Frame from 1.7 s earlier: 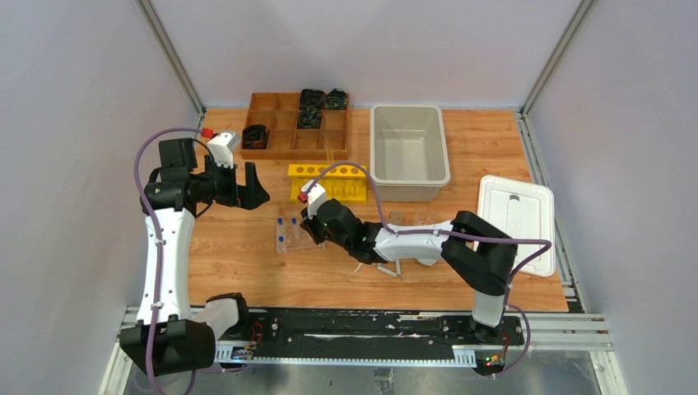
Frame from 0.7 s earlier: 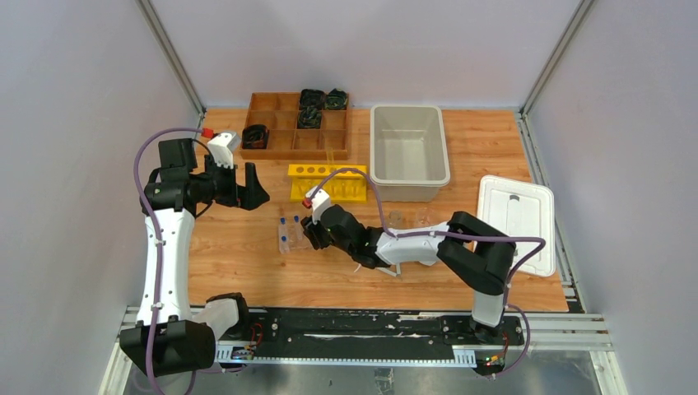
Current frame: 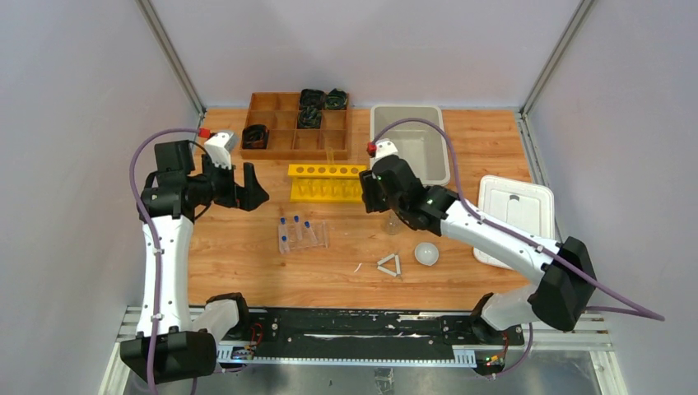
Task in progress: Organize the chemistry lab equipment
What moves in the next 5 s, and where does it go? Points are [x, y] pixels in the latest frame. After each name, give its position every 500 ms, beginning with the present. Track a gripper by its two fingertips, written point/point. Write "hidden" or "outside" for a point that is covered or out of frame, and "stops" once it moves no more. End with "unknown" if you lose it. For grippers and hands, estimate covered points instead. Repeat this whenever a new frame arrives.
clear glass flask: [394, 222] [394, 222] [393, 220] [387, 214] [389, 183] [393, 146] stops
robot's right gripper: [363, 197]/[377, 192] [387, 215]/[395, 212] [387, 221]/[393, 218] [392, 220]/[392, 220] [396, 157]/[396, 157] [396, 134]/[396, 134] [396, 143]/[396, 143] [383, 138]/[393, 135] [410, 124]/[420, 123] [418, 211]/[428, 209] [415, 218]/[424, 216]

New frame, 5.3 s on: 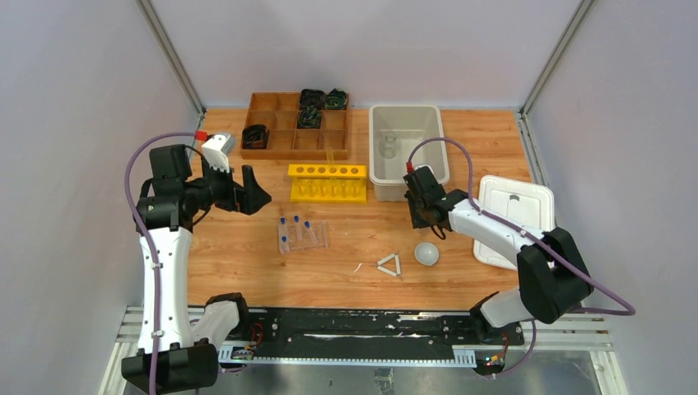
robot's left gripper: [244, 189]/[271, 196] [244, 189]/[271, 196] [245, 189]/[271, 196] [244, 188]/[271, 196] [245, 188]/[271, 196] [245, 188]/[271, 196] [245, 189]/[271, 197] [243, 193]/[270, 203] [238, 201]/[267, 213] [242, 207]/[269, 218] [238, 202]/[266, 214]
robot's right gripper: [417, 221]/[422, 220] [421, 217]/[421, 217] [416, 159]/[416, 159] [410, 138]/[410, 138] [411, 144]/[411, 144] [410, 148]/[415, 147] [413, 117]/[426, 115] [410, 212]/[425, 209] [411, 248]/[424, 246] [415, 255]/[420, 254] [418, 235]/[418, 235]

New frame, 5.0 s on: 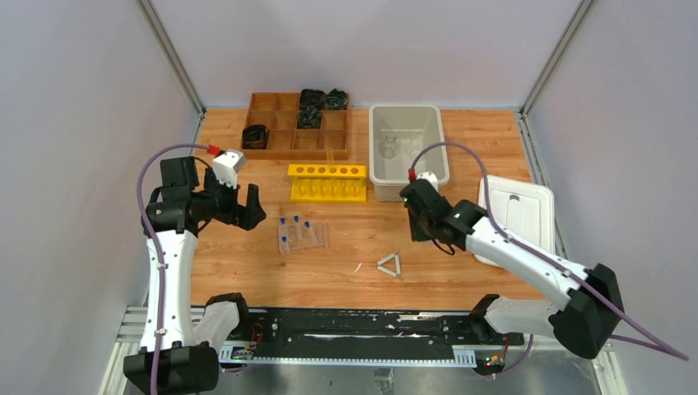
white clay triangle: [389, 265] [389, 265] [389, 265] [389, 265] [389, 265] [389, 265] [389, 265] hidden [384, 235] [382, 183] [390, 168]
robot's left gripper: [238, 202]/[266, 214] [237, 193]/[265, 202] [232, 191]/[262, 202] stops
robot's right gripper: [417, 231]/[417, 231] [405, 142]/[405, 142] [409, 164]/[409, 164] [405, 183]/[405, 183] [392, 163]/[407, 160] [380, 232]/[396, 224] [378, 266]/[388, 260] [381, 271]/[383, 270] [371, 237]/[371, 237] [399, 155]/[399, 155] [390, 164]/[390, 164]

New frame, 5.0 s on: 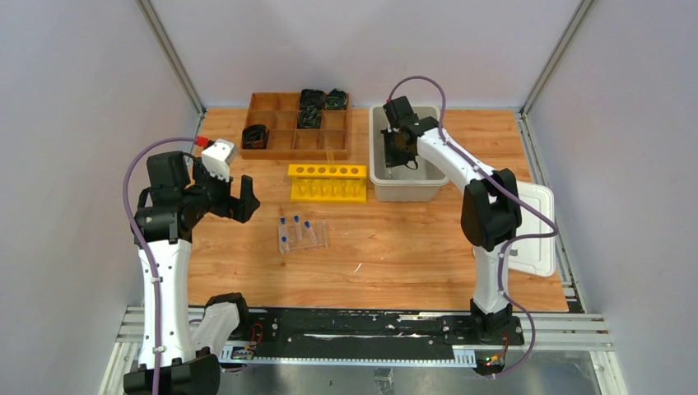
white plastic bin lid: [515, 225] [515, 225] [515, 225] [515, 225] [515, 225] [513, 225] [500, 204] [465, 155] [410, 124] [372, 102] [354, 94]
robot's left gripper: [229, 189]/[260, 202] [229, 189]/[259, 202] [228, 189]/[259, 202] [229, 188]/[259, 201] [230, 188]/[260, 201] [232, 188]/[261, 201] [239, 182]/[267, 197] [245, 182]/[271, 198] [247, 182]/[272, 199] [251, 179]/[275, 205] [263, 167]/[281, 205]
robot's right gripper: [390, 165]/[390, 165] [387, 171]/[387, 171] [391, 152]/[420, 153] [486, 177]/[508, 189] [475, 203]/[486, 210] [477, 208]/[477, 208] [482, 178]/[482, 178] [445, 123]/[445, 123] [384, 105]/[384, 105] [361, 86]/[361, 86] [358, 69]/[358, 69]

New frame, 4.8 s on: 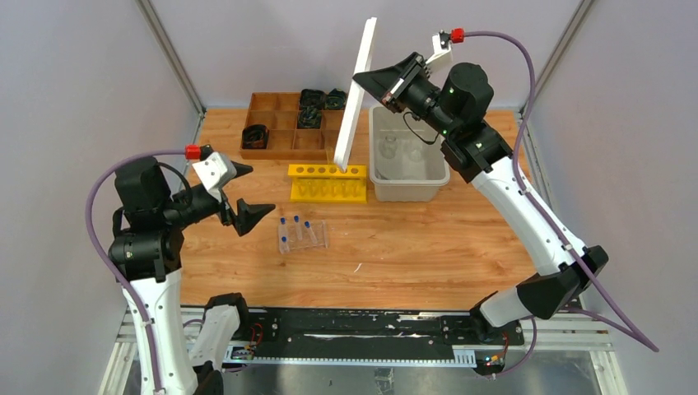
white plastic bin lid: [356, 95] [352, 93] [358, 90] [374, 87] [374, 84] [366, 88] [376, 95] [410, 94] [407, 119] [407, 137] [411, 141]
robot's left gripper: [254, 168]/[276, 203] [281, 139]/[301, 179] [318, 131]/[337, 166] [324, 130]/[340, 156] [320, 120]/[324, 125] [315, 103]/[317, 107] [320, 110]/[321, 113] [324, 113]/[331, 146] [320, 146]/[326, 185] [313, 150]/[323, 190] [313, 154]/[323, 193]
robot's right gripper: [356, 76]/[356, 76] [359, 67]/[359, 67] [372, 59]/[372, 59] [391, 60]/[391, 60] [393, 63]/[390, 69] [387, 94]/[392, 114] [386, 103]/[388, 108] [423, 94]/[424, 97] [421, 118]/[422, 120] [425, 136]/[426, 138] [432, 144]/[442, 152]

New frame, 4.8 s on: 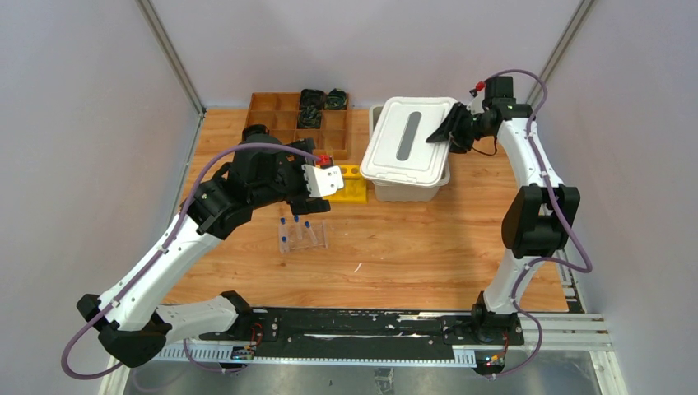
robot's left gripper: [313, 153]/[323, 192] [311, 154]/[323, 193] [310, 157]/[322, 196] [312, 163]/[325, 202] [314, 167]/[326, 205] [300, 145]/[318, 177] [293, 142]/[312, 167] [294, 143]/[312, 167] [295, 147]/[313, 171] stops
robot's right gripper: [429, 142]/[437, 148] [438, 140]/[451, 147] [434, 148]/[454, 157] [430, 148]/[451, 155] [431, 144]/[455, 148] [440, 144]/[469, 147] [438, 141]/[465, 144] [436, 142]/[457, 145] [433, 129]/[454, 132] [440, 122]/[459, 125] [441, 119]/[456, 122]

